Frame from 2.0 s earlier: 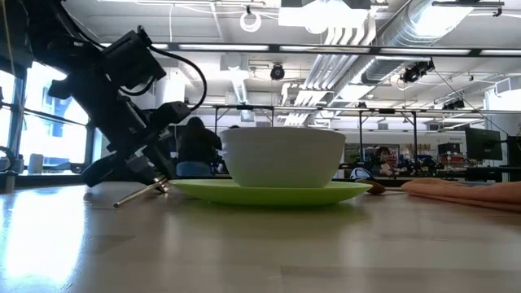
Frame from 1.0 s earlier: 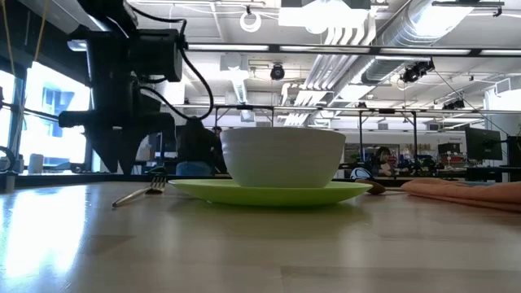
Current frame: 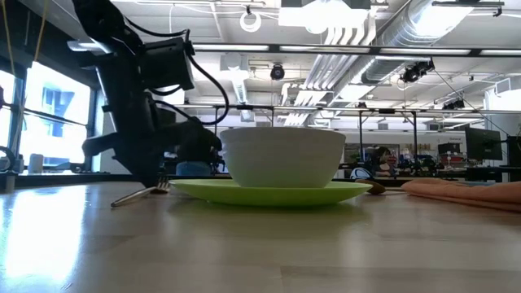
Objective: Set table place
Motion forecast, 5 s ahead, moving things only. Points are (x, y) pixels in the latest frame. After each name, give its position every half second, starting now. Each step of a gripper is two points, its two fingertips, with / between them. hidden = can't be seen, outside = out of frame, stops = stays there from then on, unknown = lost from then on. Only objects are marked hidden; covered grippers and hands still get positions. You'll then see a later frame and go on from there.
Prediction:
copper spoon: (392, 189) (392, 189) (392, 189) (392, 189) (392, 189) (392, 189) (392, 189) (379, 143) (353, 100) (336, 104) (333, 125)
robot's left gripper: (153, 190)/(153, 190) (158, 187)/(159, 187) (154, 173)/(155, 173) (155, 132)/(156, 131) (149, 134)/(149, 134) (149, 134)/(149, 134) (149, 134)/(149, 134) (148, 134)/(149, 134) (147, 135)/(148, 135) (140, 138)/(140, 137) (140, 138)/(140, 137)
robot's right gripper: outside outside outside (387, 98)/(383, 98) (399, 166)/(392, 165) (400, 180)/(393, 179) (405, 202)/(398, 201) (392, 169)/(392, 169) (350, 77)/(350, 77) (349, 120)/(349, 120) (349, 134)/(348, 135)

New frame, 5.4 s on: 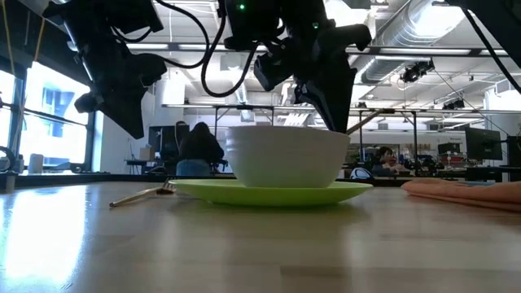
copper spoon: (330, 141) (326, 142) (326, 142) (316, 142) stops
white bowl: (287, 155) (285, 156) (285, 156) (277, 155) (277, 155) (277, 155) (275, 156) (269, 156) stops
robot's left gripper: (140, 138)/(140, 137) (140, 138)/(140, 137) (138, 138)/(139, 138) (138, 138)/(139, 138) (136, 139)/(136, 139) (136, 139)/(136, 139) (136, 139)/(137, 139) (136, 139)/(137, 139) (162, 106)/(162, 106) (156, 96)/(156, 96) (150, 111)/(150, 111)
robot's right gripper: (343, 136)/(340, 137) (290, 92)/(289, 93) (339, 147)/(339, 147) (309, 138)/(309, 138) (294, 114)/(294, 114) (269, 134)/(269, 134) (258, 142)/(258, 142) (260, 136)/(260, 136) (307, 57)/(307, 57) (375, 59)/(375, 59) (395, 84)/(395, 84)

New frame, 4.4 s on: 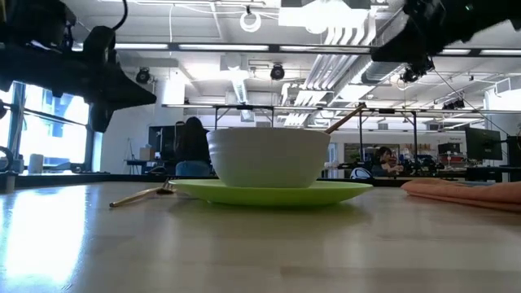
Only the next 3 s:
robot's left gripper: (158, 101)/(158, 101) (151, 105)/(151, 105) (147, 118)/(147, 118) stops
robot's right gripper: (368, 55)/(368, 55) (393, 82)/(393, 82) (396, 97)/(396, 97) stops

